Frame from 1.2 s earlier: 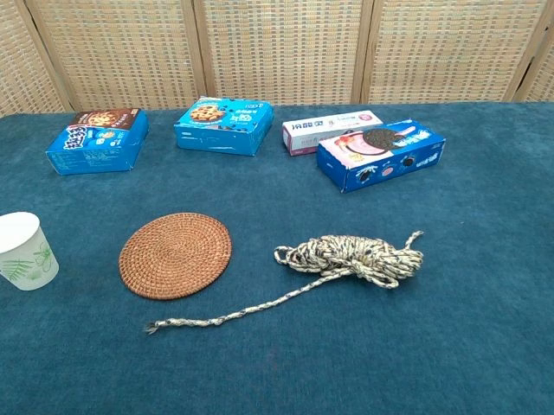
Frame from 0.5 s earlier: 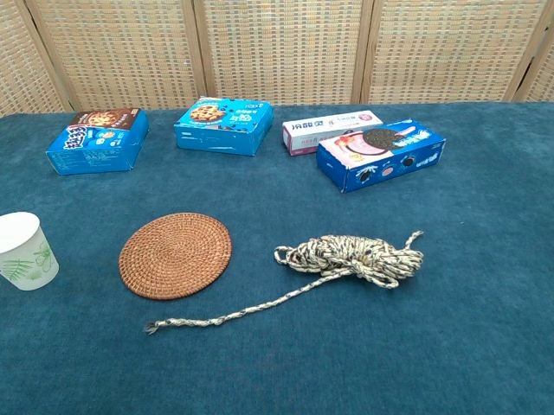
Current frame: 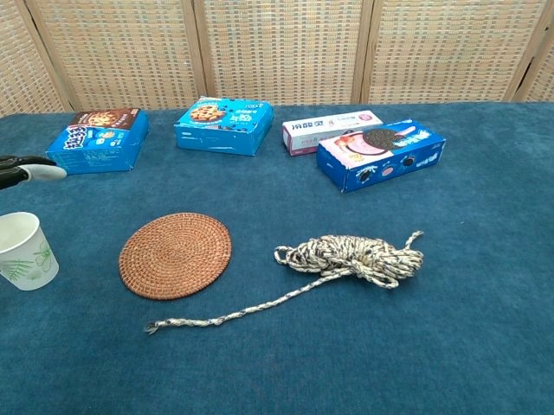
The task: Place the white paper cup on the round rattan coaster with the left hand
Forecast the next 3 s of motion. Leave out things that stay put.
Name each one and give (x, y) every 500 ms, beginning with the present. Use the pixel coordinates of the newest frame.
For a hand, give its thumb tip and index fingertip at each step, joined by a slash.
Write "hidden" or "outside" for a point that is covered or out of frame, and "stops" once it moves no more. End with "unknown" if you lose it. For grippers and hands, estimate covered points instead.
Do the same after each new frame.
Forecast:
white paper cup: (24, 251) (23, 251) (22, 229) (51, 194) (115, 191) (152, 219) (161, 226)
left robot hand: (0, 267)/(66, 174) (7, 275)/(67, 198) (10, 252)/(55, 191) (44, 214)/(80, 160) (113, 209)/(147, 159) (149, 236)/(181, 188) (154, 246)/(196, 178)

